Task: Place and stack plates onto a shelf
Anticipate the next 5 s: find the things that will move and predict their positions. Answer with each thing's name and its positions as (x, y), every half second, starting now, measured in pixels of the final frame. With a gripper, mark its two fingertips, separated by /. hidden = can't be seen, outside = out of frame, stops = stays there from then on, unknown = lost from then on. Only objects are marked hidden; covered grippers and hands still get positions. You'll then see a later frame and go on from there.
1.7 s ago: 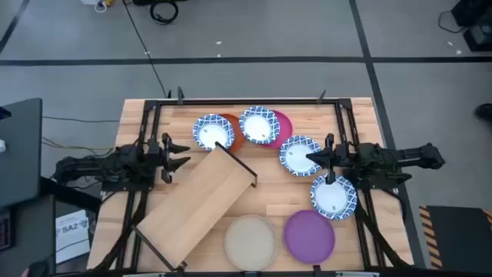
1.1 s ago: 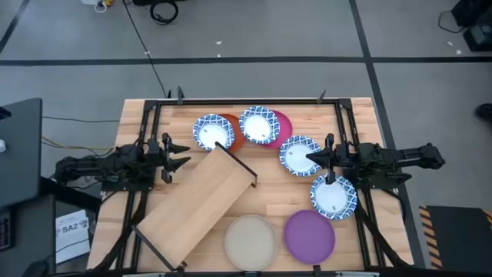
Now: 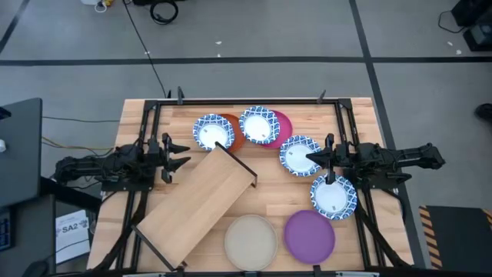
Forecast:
robot's right gripper: (306, 156)/(306, 155) (308, 150)/(308, 150) (309, 150)/(309, 143) (319, 145)/(316, 137) (305, 150)/(302, 140) (282, 178)/(280, 166) (271, 202)/(270, 192) (267, 214)/(268, 204) (267, 223)/(268, 214) stops

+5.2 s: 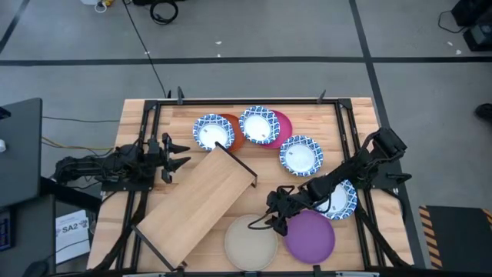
beige plate: (251, 243) (251, 243) (253, 243) (255, 243) (256, 244) (260, 237) (254, 200) (246, 147) (244, 114) (244, 110) (244, 108)
robot's left gripper: (190, 148)/(190, 158) (190, 149)/(191, 158) (190, 149)/(191, 158) (190, 149)/(191, 158) (190, 149)/(191, 158) (190, 148)/(190, 157) (185, 144)/(185, 153) (177, 130)/(179, 140) (191, 115)/(196, 125) (207, 97)/(215, 105) (213, 89)/(223, 95)
robot's right gripper: (265, 223)/(267, 213) (262, 228)/(263, 219) (262, 224)/(263, 221) (261, 222)/(261, 222) (259, 220)/(259, 220) (262, 214)/(262, 213) (261, 173)/(261, 172) (265, 118)/(265, 118) (267, 101)/(267, 101) stops

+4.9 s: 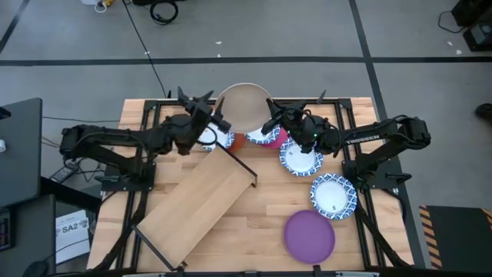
beige plate: (244, 109) (244, 108) (244, 107) (243, 108) (232, 116) (210, 144) (190, 181) (173, 212) (174, 218) stops
robot's left gripper: (213, 90)/(223, 96) (216, 90)/(221, 94) (220, 93)/(220, 93) (219, 93)/(220, 93) (207, 100)/(208, 101) (185, 121)/(185, 122) (176, 163)/(176, 163) (169, 187)/(170, 188) (171, 193)/(172, 194) stops
robot's right gripper: (268, 98)/(268, 98) (268, 98)/(268, 98) (267, 99)/(268, 98) (264, 101)/(269, 97) (272, 108)/(280, 101) (285, 113)/(292, 105) stops

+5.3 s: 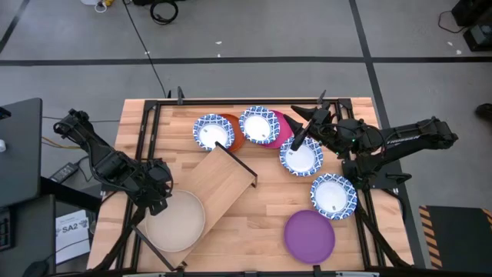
robot's right gripper: (283, 115)/(290, 107) (285, 112)/(292, 106) (299, 119)/(306, 115) (301, 127)/(307, 123) (301, 138)/(306, 132) (301, 144)/(305, 139) (303, 143)/(304, 142) (305, 143)/(305, 143) (308, 143)/(308, 143) (313, 140)/(313, 140) (314, 139)/(314, 139)

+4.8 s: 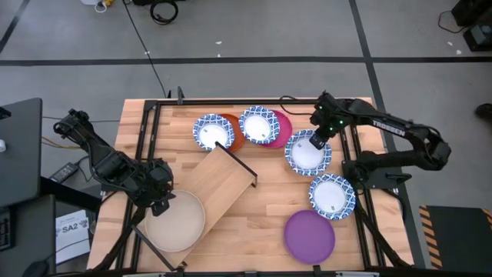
blue patterned paper plate: (308, 152) (298, 142) (277, 142) (246, 155) (226, 167) (221, 172) (221, 170) (221, 169) (220, 169) (218, 169) (216, 173)
robot's right gripper: (314, 139)/(315, 139) (309, 132)/(309, 132) (288, 125)/(288, 125) (251, 140)/(251, 140) (227, 151)/(227, 151) (225, 156)/(225, 156) (227, 152)/(227, 152) (227, 152)/(227, 152) (226, 152)/(227, 151) (225, 152)/(226, 150) (224, 159)/(226, 154)

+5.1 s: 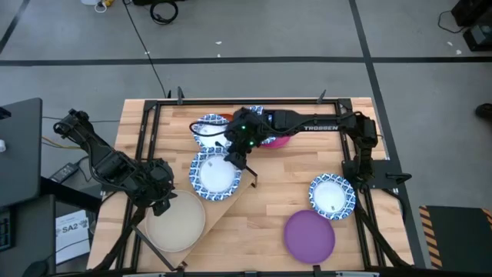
robot's left gripper: (175, 189)/(177, 196) (175, 189)/(177, 196) (175, 188)/(178, 195) (180, 176)/(183, 182) (178, 146)/(183, 149) (180, 124)/(185, 126) (183, 118)/(188, 120) (184, 123)/(190, 124) (190, 124)/(194, 125) stops
robot's right gripper: (224, 160)/(226, 155) (226, 152)/(228, 146) (239, 140)/(242, 134) (251, 135)/(253, 129) (264, 119)/(266, 112) stops

